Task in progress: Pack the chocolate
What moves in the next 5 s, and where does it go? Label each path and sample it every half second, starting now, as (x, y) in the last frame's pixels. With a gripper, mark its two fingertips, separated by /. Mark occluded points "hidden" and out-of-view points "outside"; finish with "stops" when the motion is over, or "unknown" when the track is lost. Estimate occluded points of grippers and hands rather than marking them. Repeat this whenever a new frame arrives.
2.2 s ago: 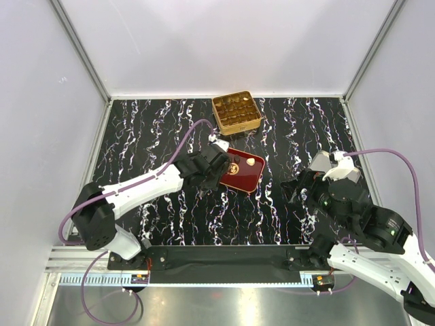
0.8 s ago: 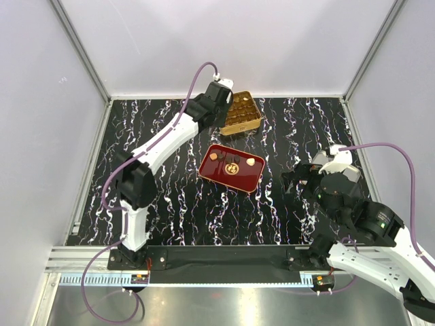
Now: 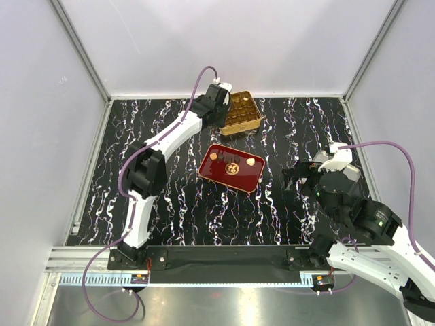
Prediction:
white chocolate: (251, 162) (251, 162) (251, 162) (251, 162) (251, 162) (251, 162) (247, 159) (251, 126) hidden hidden hidden
metal tongs: (220, 118) (224, 124) (228, 130) (231, 157) (233, 167) (235, 175) (233, 173) (238, 143) (231, 117) (230, 117) (231, 120)
robot's left gripper: (216, 121)/(222, 123) (214, 120)/(223, 123) (209, 110)/(217, 112) (225, 172)/(233, 176) (225, 174)/(234, 179) (227, 176)/(235, 181) (227, 176)/(233, 180) (230, 148)/(237, 151) (225, 112)/(231, 114) (223, 115)/(230, 118) (224, 120)/(231, 123)
robot's right gripper: (284, 170)/(309, 172) (284, 169)/(309, 171) (284, 170)/(309, 172) (290, 173)/(315, 176) (292, 174)/(316, 177) (292, 174)/(317, 177) (293, 173)/(318, 177) (292, 173)/(317, 176) (287, 171)/(312, 174) (281, 170)/(306, 172) (281, 169)/(306, 171)

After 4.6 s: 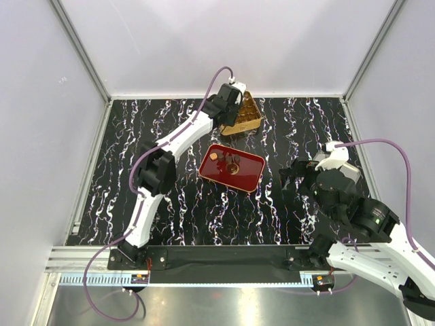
metal tongs: (230, 118) (231, 121) (230, 118) (229, 136) (227, 155) (227, 167) (227, 170) (227, 168) (223, 139) (223, 117) (228, 115)
robot's left gripper: (225, 117)/(231, 120) (224, 120)/(232, 123) (223, 117)/(232, 121) (223, 123)/(231, 127) (222, 169)/(230, 172) (219, 169)/(228, 172) (221, 172)/(228, 175) (220, 172)/(226, 174) (220, 153)/(226, 156) (219, 109)/(225, 111) (224, 114)/(230, 116)

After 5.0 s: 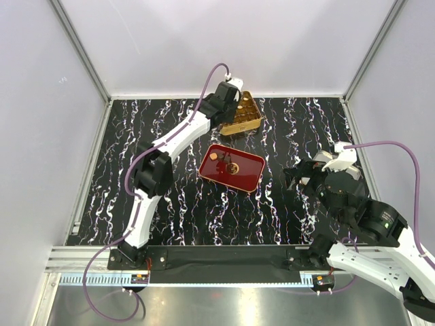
metal tongs: (228, 115) (228, 115) (228, 115) (226, 116) (221, 121) (216, 169) (217, 171) (220, 174) (221, 173) (226, 151) (232, 124)
robot's left gripper: (224, 114)/(230, 116) (224, 111)/(230, 113) (222, 112)/(229, 115) (219, 108)/(227, 111) (215, 129)/(224, 132) (210, 170)/(218, 173) (211, 173)/(219, 176) (212, 176)/(220, 179) (213, 176)/(220, 178) (218, 162)/(225, 165) (226, 122)/(232, 124)
robot's right gripper: (285, 169)/(310, 171) (288, 168)/(313, 171) (289, 168)/(315, 171) (286, 168)/(313, 170) (289, 170)/(315, 172) (292, 174)/(317, 177) stops

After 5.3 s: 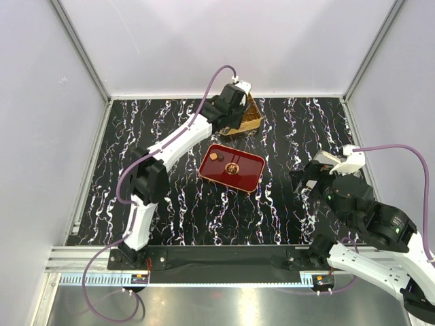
metal tongs: (235, 120) (235, 118) (235, 116) (232, 115) (220, 138) (213, 156) (213, 162) (213, 163) (214, 165) (220, 153) (226, 140)
robot's left gripper: (231, 119)/(237, 122) (234, 115)/(241, 117) (231, 114)/(238, 117) (231, 114)/(238, 116) (212, 131)/(219, 133) (208, 160)/(215, 163) (206, 164)/(214, 167) (206, 166)/(213, 169) (206, 169)/(213, 172) (213, 159)/(219, 162) (226, 131)/(232, 133)

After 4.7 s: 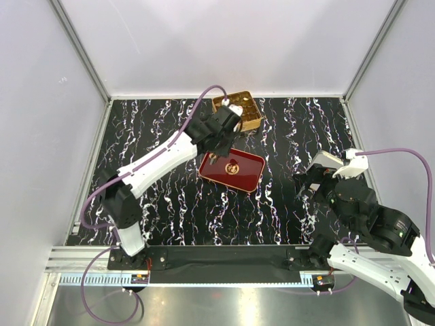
metal tongs: (224, 145) (229, 136) (234, 126) (238, 118) (238, 118) (230, 118) (218, 117) (204, 161) (206, 162) (208, 165) (209, 167)
robot's left gripper: (219, 149)/(225, 152) (229, 116)/(235, 118) (234, 113)/(239, 116) (233, 116)/(238, 118) (234, 114)/(240, 117) (232, 113)/(239, 117) (215, 113)/(224, 116) (195, 165)/(203, 168) (197, 165)/(204, 168) (200, 168)/(207, 172) (200, 170)/(208, 173)

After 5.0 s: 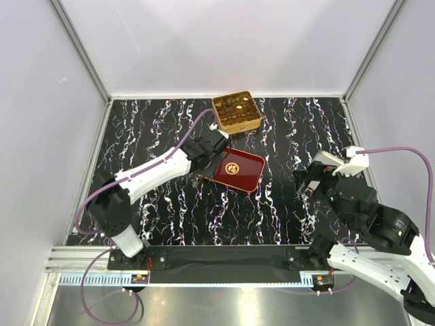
metal tongs: (209, 167) (210, 165) (209, 165) (205, 166) (206, 168) (215, 151) (224, 134) (232, 120) stops
robot's left gripper: (200, 170)/(208, 174) (200, 169)/(209, 172) (200, 169)/(209, 172) (199, 170)/(207, 173) (199, 172)/(206, 175) (204, 160)/(211, 162) (230, 125)/(235, 128) (228, 119)/(233, 121) stops

